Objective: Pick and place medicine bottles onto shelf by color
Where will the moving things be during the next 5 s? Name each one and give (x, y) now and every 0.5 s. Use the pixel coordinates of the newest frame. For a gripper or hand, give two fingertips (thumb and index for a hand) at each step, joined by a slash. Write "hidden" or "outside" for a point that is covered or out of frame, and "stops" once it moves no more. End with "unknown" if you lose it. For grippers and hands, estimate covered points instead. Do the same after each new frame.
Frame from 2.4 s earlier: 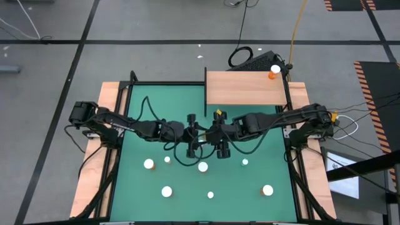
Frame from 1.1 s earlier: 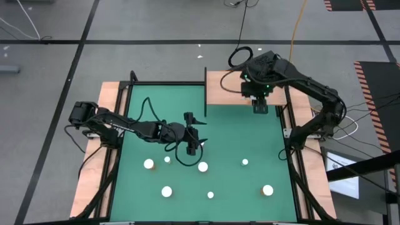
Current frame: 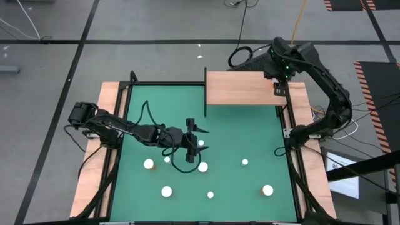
robot's left gripper: (209, 133)/(209, 147) (209, 133)/(209, 147) (209, 133)/(209, 146) (209, 133)/(209, 146) (209, 132)/(209, 146) (208, 142)/(206, 155) (202, 152)/(198, 164) (201, 156)/(199, 168) (200, 165)/(198, 178) (202, 164)/(203, 176) (202, 159)/(204, 172)
robot's right gripper: (276, 87)/(277, 79) (278, 91)/(278, 83) (276, 91)/(277, 81) (274, 91)/(275, 80) (268, 95)/(271, 84) (236, 113)/(237, 101) (218, 139)/(217, 126) (221, 141)/(220, 128) (226, 139)/(225, 125) (224, 136)/(224, 121) (224, 136)/(224, 121)

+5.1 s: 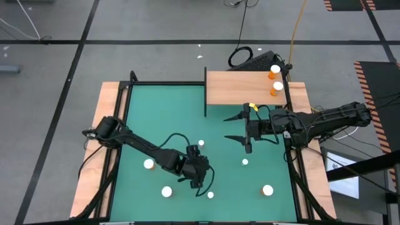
robot's left gripper: (203, 158)/(205, 173) (205, 157)/(207, 174) (202, 153)/(205, 169) (191, 146)/(194, 161) (173, 115)/(177, 125) (166, 110)/(169, 121) (164, 109)/(165, 119) (166, 101)/(168, 110) stops
robot's right gripper: (224, 136)/(224, 121) (224, 136)/(224, 121) (225, 138)/(224, 123) (216, 139)/(219, 128) (199, 154)/(204, 144) (194, 172)/(200, 162) (200, 167)/(209, 160) (199, 161)/(209, 153) (205, 159)/(214, 152) (210, 158)/(215, 154) (211, 161)/(214, 155)

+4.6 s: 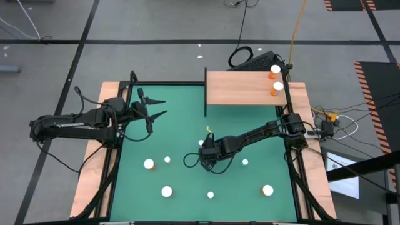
orange medicine bottle with white cap: hidden hidden (204, 154) (199, 151) (208, 143) (216, 135) (224, 128) (217, 122) stops
robot's left gripper: (166, 102)/(168, 110) (166, 101)/(168, 109) (167, 105)/(168, 114) (169, 121)/(169, 131) (184, 122)/(184, 142) (203, 123)/(201, 143) (210, 120)/(208, 141) (215, 115)/(213, 134) (216, 119)/(214, 135) (217, 121)/(216, 131) (217, 120)/(216, 130)
robot's right gripper: (210, 158)/(215, 153) (210, 161)/(213, 155) (208, 161)/(211, 154) (202, 157)/(203, 148) (211, 142)/(213, 133) (217, 135)/(219, 126) (218, 134)/(221, 125) (214, 129)/(216, 120) (211, 128)/(213, 120) (211, 129)/(212, 120) (211, 127)/(214, 117)

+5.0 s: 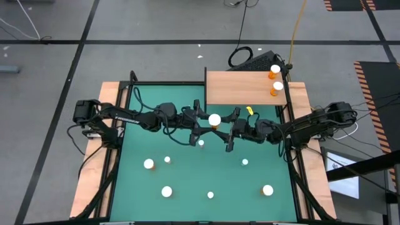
robot's left gripper: (217, 120)/(216, 130) (215, 119)/(215, 128) (214, 118)/(214, 127) (214, 118)/(214, 127) (213, 115)/(213, 124) (212, 113)/(213, 121) (213, 115)/(213, 124) (213, 118)/(213, 126) (213, 118)/(213, 126) (209, 116)/(207, 130) (201, 110)/(201, 125)
robot's right gripper: (211, 127)/(214, 117) (226, 129)/(232, 116) (225, 119)/(229, 104) (221, 118)/(225, 103) (218, 122)/(220, 107) (212, 119)/(214, 104) (213, 122)/(214, 107) (212, 124)/(211, 109) (212, 121)/(211, 112) (216, 121)/(215, 112) (221, 121)/(220, 112)

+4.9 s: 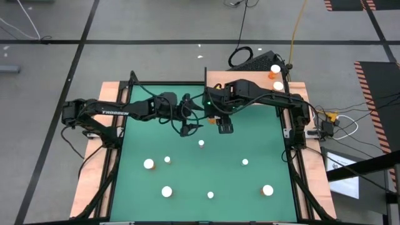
orange medicine bottle with white cap: (214, 117) (226, 101) hidden hidden hidden hidden (256, 71) stops
human hand: outside outside outside (291, 224)/(296, 211) (292, 222)/(295, 205) (292, 219)/(294, 199) (290, 218)/(291, 197) (289, 216)/(290, 194) (289, 216)/(290, 194) (292, 220)/(294, 203) (296, 224)/(301, 215)
robot's right gripper: (218, 121)/(217, 112) (230, 105)/(230, 95) (244, 79)/(245, 70) (259, 76)/(259, 67) (263, 75)/(262, 67) (260, 76)/(259, 68) (260, 81)/(259, 72) (259, 78)/(258, 66) (258, 76)/(257, 64) (258, 75)/(258, 63) (254, 86)/(260, 75)

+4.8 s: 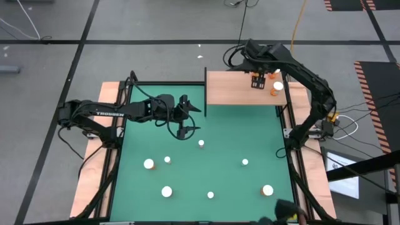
robot's left gripper: (201, 112)/(200, 128) (201, 112)/(200, 128) (200, 119)/(200, 135) (192, 131)/(193, 147) (183, 144)/(185, 160) (176, 158)/(177, 175) (171, 170)/(170, 189) (165, 182)/(164, 201) (167, 190)/(165, 208) (166, 188)/(164, 207) (167, 187)/(165, 205)
robot's right gripper: (257, 78)/(260, 66) (253, 106)/(259, 95) (242, 134)/(247, 122) (221, 145)/(223, 132) (219, 145)/(219, 130) (221, 154)/(220, 139) (219, 155)/(219, 141) stops

